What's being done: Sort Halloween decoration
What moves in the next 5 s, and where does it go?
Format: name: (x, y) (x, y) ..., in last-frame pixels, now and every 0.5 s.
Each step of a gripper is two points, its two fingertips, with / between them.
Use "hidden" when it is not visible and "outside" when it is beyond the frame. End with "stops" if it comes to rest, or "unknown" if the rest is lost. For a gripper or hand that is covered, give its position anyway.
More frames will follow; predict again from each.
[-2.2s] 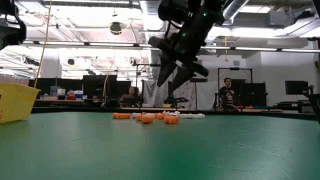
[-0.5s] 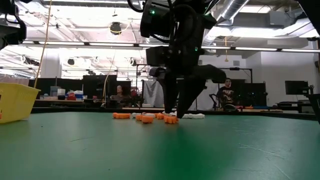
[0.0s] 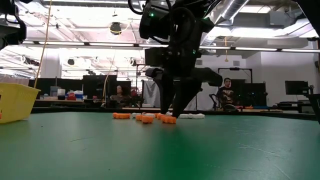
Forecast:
orange Halloween decoration: (168, 118) (171, 118) (170, 115) (147, 88) (79, 33) (28, 36) (7, 43) (11, 53) hidden hidden hidden
robot's right gripper: (172, 116)/(162, 112) (179, 122)/(169, 119) (174, 121)/(172, 120) (148, 87)/(148, 87) (80, 32)/(80, 32) (33, 26)/(33, 26) (5, 35)/(6, 36) (6, 42)/(12, 50) (63, 47)/(67, 53) (120, 85)/(123, 87) (112, 104)/(116, 104)

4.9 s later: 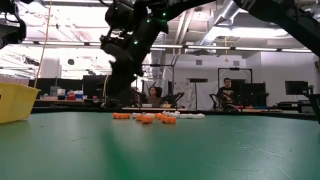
orange Halloween decoration: (118, 116) (118, 116) (119, 116) (99, 85) (34, 46) (2, 35) (2, 42) hidden hidden hidden hidden
robot's right gripper: (110, 96)/(114, 96) (115, 119)/(119, 118) (119, 120)/(119, 120) (91, 80)/(91, 81) (27, 30)/(27, 30) outside outside/(0, 29) outside/(5, 35) (66, 57)/(69, 61) (146, 46)/(146, 48) (154, 85)/(154, 86)

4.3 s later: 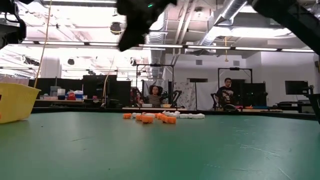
orange Halloween decoration: (146, 114) (146, 114) (146, 114) (146, 114) (146, 114) (146, 114) (146, 114) (147, 114) (144, 111) (110, 60) (82, 24)
robot's right gripper: (121, 47)/(122, 50) (156, 67)/(156, 69) (135, 90)/(136, 91) (138, 98)/(139, 98) (142, 101)/(144, 102) (144, 103)/(145, 103) (144, 115)/(145, 115) (148, 118)/(150, 117) (141, 109)/(141, 109) (107, 57)/(107, 57) (82, 14)/(82, 14)

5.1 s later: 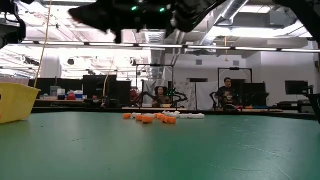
orange Halloween decoration: (76, 17) (39, 16) (2, 16) (3, 34) (7, 62) hidden hidden hidden hidden hidden hidden
robot's right gripper: (71, 15)/(71, 15) outside/(7, 1) outside outside outside/(1, 54) outside/(3, 56) (34, 30)/(40, 39) (164, 58)/(163, 61) (198, 78)/(197, 81) (163, 97)/(166, 99) (161, 95)/(167, 95)

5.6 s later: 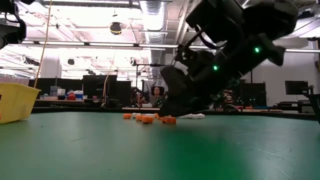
orange Halloween decoration: (169, 120) (169, 120) (170, 120) (171, 120) (159, 107) (126, 72) (71, 54) (28, 54) (23, 58) hidden hidden
robot's right gripper: (157, 115)/(170, 116) (164, 145)/(176, 144) (167, 150)/(178, 149) (168, 144)/(172, 144) (155, 103)/(156, 103) (113, 67)/(114, 67) (63, 51)/(64, 52) (14, 43)/(15, 44) (10, 47)/(18, 55) (50, 46)/(57, 54) (155, 77)/(154, 78)

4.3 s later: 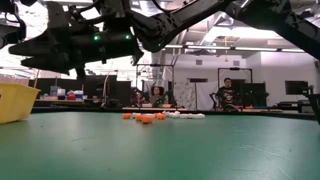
orange Halloween decoration: (158, 116) (158, 116) (158, 116) (158, 116) (158, 115) (157, 112) (133, 95) (83, 53) (32, 12) (7, 20) (1, 54)
robot's right gripper: (15, 45)/(26, 57) (123, 65)/(124, 68) (156, 91)/(154, 90) (159, 114)/(155, 112) (158, 117)/(155, 116) (155, 116)/(155, 116) (133, 96)/(133, 96) (72, 47)/(72, 47) outside outside outside

